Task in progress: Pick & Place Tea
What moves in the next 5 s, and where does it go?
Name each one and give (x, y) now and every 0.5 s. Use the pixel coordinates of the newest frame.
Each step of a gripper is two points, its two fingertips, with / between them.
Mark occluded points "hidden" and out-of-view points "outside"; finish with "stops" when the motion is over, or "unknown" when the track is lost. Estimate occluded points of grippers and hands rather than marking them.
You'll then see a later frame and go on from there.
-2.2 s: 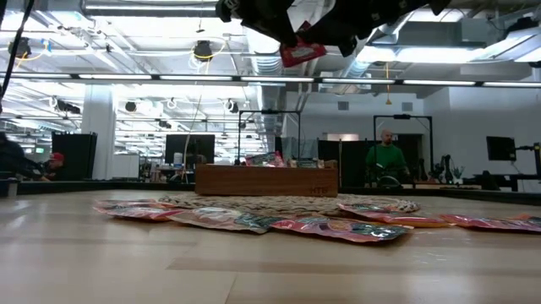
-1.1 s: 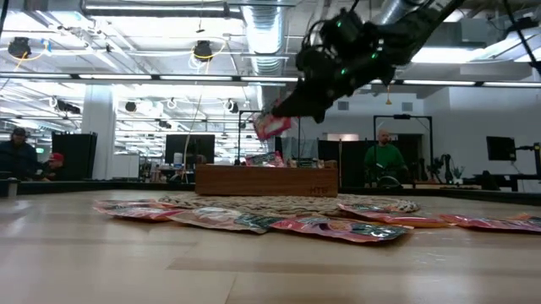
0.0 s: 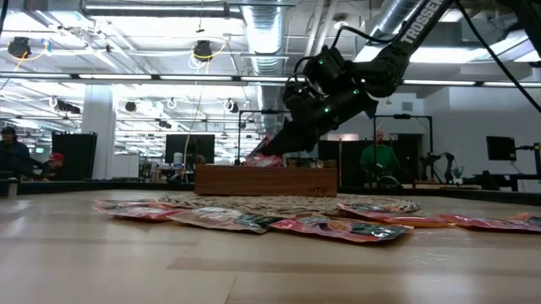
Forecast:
robot's left gripper: outside outside outside outside outside outside (174, 42)/(177, 41) (172, 90)/(174, 90) (111, 153)/(116, 153) (109, 188)/(126, 189) (110, 207)/(128, 206)
robot's right gripper: (263, 152)/(263, 152) (266, 157)/(268, 159) (271, 132)/(274, 135) (268, 143)/(268, 143) (274, 171)/(274, 171) (268, 160)/(268, 160) (281, 98)/(281, 98) (351, 49)/(351, 49) (361, 48)/(361, 48) stops

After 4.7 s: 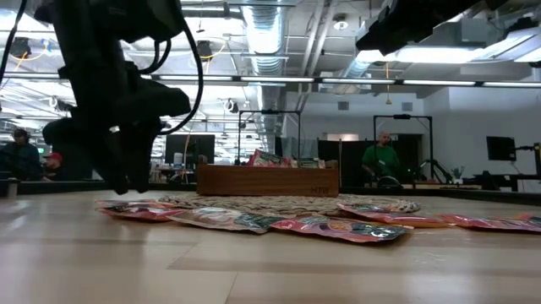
red tea packet: (130, 204) (130, 204) (139, 185) (186, 122) (220, 126) (229, 143) (224, 156) hidden hidden hidden hidden
robot's left gripper: (123, 193)/(141, 192) (109, 213)/(125, 212) (122, 202)/(122, 202) (185, 91)/(185, 91) (230, 102)/(230, 102) (232, 141)/(232, 141) (222, 144)/(222, 144) (220, 137)/(223, 143) (211, 97)/(219, 95) (168, 113)/(189, 107) (133, 174)/(155, 177)
robot's right gripper: (357, 47)/(357, 47) (357, 47)/(357, 47) (357, 46)/(357, 46) (355, 42)/(355, 42) (354, 41)/(354, 41) (359, 49)/(359, 49) (362, 52)/(362, 52) (362, 56)/(362, 56) (362, 55)/(362, 55) (368, 48)/(368, 48) (384, 33)/(384, 33)

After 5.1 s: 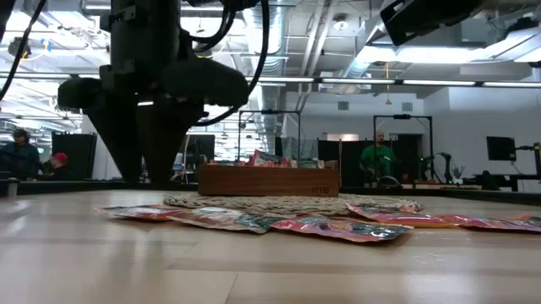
red tea packet: (144, 213) (144, 213) (155, 212) (154, 213) (153, 213) (150, 210) (154, 195) (199, 137) (225, 109) (223, 147) (223, 162)
beige and green tea packet: (225, 220) (225, 220) (227, 220) (234, 221) stops
pink tea packet: (341, 229) (341, 229) (341, 229) (351, 230) stops
robot's left gripper: (131, 182)/(154, 186) (128, 179)/(151, 182) (117, 203)/(139, 208) (127, 194)/(149, 199) (135, 208)/(156, 212) (122, 228)/(135, 230) (131, 218)/(131, 218) (195, 105)/(195, 105) (224, 102)/(224, 102) (223, 146)/(223, 146) (223, 156)/(223, 156)
robot's right gripper: (390, 28)/(390, 28) (426, 2)/(426, 2) outside outside outside outside outside outside (416, 22)/(416, 22) (392, 38)/(392, 38) (372, 51)/(372, 51)

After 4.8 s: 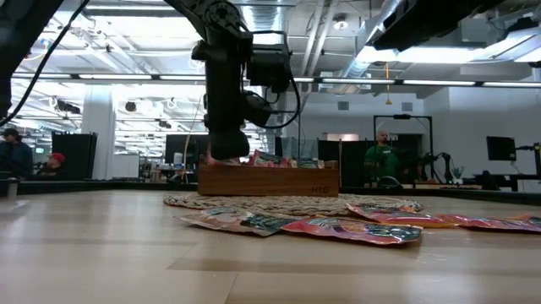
red tea packet: (495, 223) (495, 223) (495, 223) (495, 223) (495, 223) (495, 223) (495, 223) (495, 223) (492, 222) (488, 221) (484, 221)
robot's left gripper: (223, 155)/(223, 155) (224, 153)/(224, 153) (222, 147)/(222, 155) (234, 113)/(237, 122) (227, 7)/outside (232, 16)/(240, 2) (230, 4)/outside (228, 9)/outside (227, 12)/(235, 3) stops
robot's right gripper: (376, 47)/(376, 47) (370, 48)/(370, 48) (370, 47)/(370, 47) (373, 48)/(373, 48) (402, 115)/(402, 115) (435, 129)/(435, 129) (451, 157)/(451, 157) outside outside outside (538, 240)/(538, 240)

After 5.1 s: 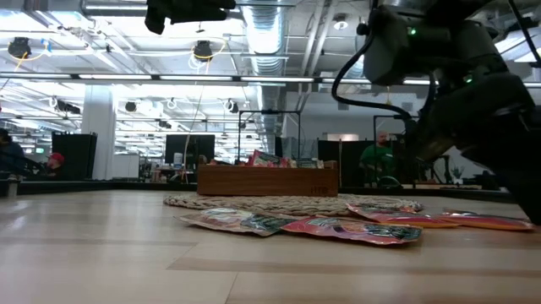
red tea packet: (483, 220) (480, 220) (478, 220) (477, 220) (477, 220) (479, 219) (482, 217) (480, 215) (468, 212) (405, 178) (330, 137)
robot's left gripper: (227, 14)/(235, 4) (227, 15)/(234, 6) (227, 16)/(234, 7) (227, 16)/(235, 7) (227, 16)/(235, 6) (227, 16)/(235, 6) (227, 16)/(235, 6) (227, 16)/(235, 6) (227, 16)/(235, 7) (227, 16)/(235, 7) (205, 1)/outside
robot's right gripper: (528, 238)/(528, 238) (459, 179)/(459, 179) (466, 187)/(461, 188) (453, 189)/(447, 190) (459, 190)/(449, 189) (461, 202)/(450, 199) (478, 234)/(463, 224) (474, 235)/(463, 227) (463, 228)/(463, 228) (446, 165)/(446, 165) (312, 109)/(312, 109)

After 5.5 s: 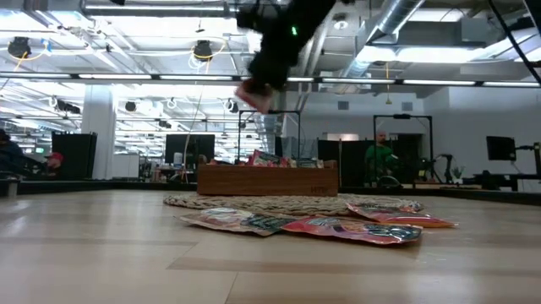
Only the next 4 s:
red tea packet: (254, 95) (221, 140) (225, 153) (228, 164) stops
red and orange tea packet: (400, 217) (400, 217) (400, 217) (400, 217) (400, 217) (400, 217) (400, 217) (398, 216) (387, 216)
robot's left gripper: outside outside outside outside outside (204, 8)/outside (226, 1)/outside (232, 10)/outside (232, 9)/outside
robot's right gripper: (255, 86)/(255, 86) (221, 126)/(221, 126) (230, 154)/(230, 154) (226, 153)/(226, 147) (273, 114)/(274, 102) (362, 98)/(355, 96) (378, 157)/(368, 157) (395, 195)/(384, 192) (384, 232)/(374, 224)

